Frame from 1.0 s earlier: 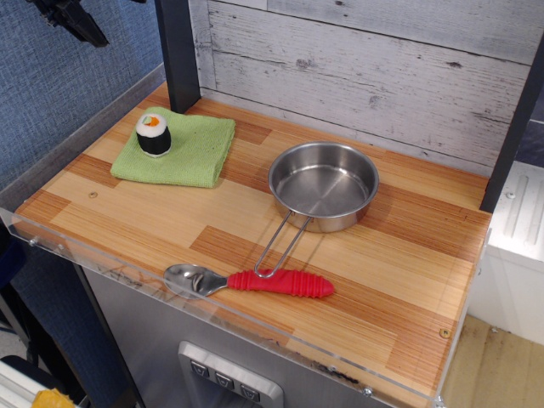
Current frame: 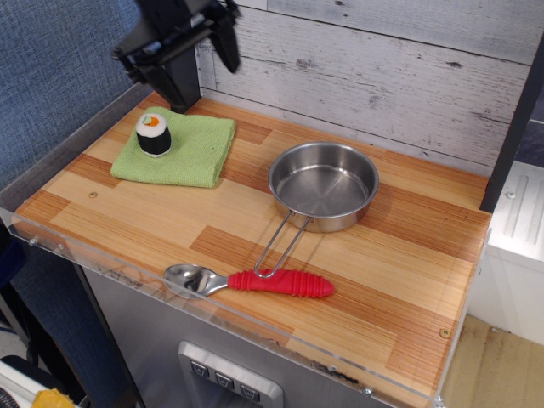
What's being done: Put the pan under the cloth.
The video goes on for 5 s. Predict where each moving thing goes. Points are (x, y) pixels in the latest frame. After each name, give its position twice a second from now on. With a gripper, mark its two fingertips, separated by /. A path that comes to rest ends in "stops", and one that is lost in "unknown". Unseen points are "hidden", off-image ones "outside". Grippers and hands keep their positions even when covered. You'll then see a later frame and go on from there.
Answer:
silver pan with wire handle: (322, 189) (322, 189) (322, 189) (322, 189) (325, 193) (325, 196) (318, 179) (250, 146) (170, 148) (136, 169) (119, 190)
black robot gripper: (181, 105)/(233, 70) (224, 131)/(282, 110) (238, 173)/(298, 162) (248, 202)/(297, 196) (271, 216)/(287, 212) (272, 214)/(285, 209) (261, 198)/(275, 192) (194, 171)/(208, 165) (115, 178)/(131, 172) (87, 200)/(103, 193) (72, 218)/(88, 211)

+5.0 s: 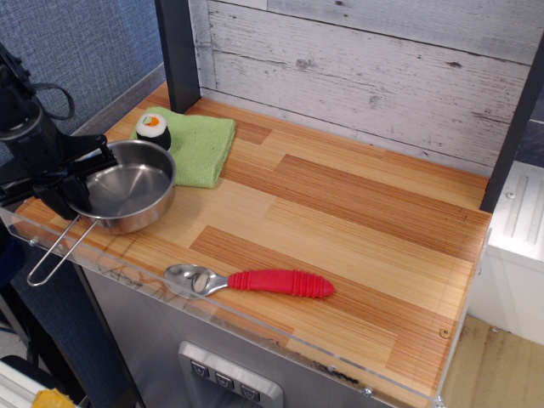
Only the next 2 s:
silver pan with wire handle: (119, 190) (115, 197) (110, 199) stops
black robot gripper: (72, 218)/(88, 211) (67, 226)/(87, 216) (54, 228)/(95, 212) (47, 210)/(103, 187) (33, 135)/(94, 108)

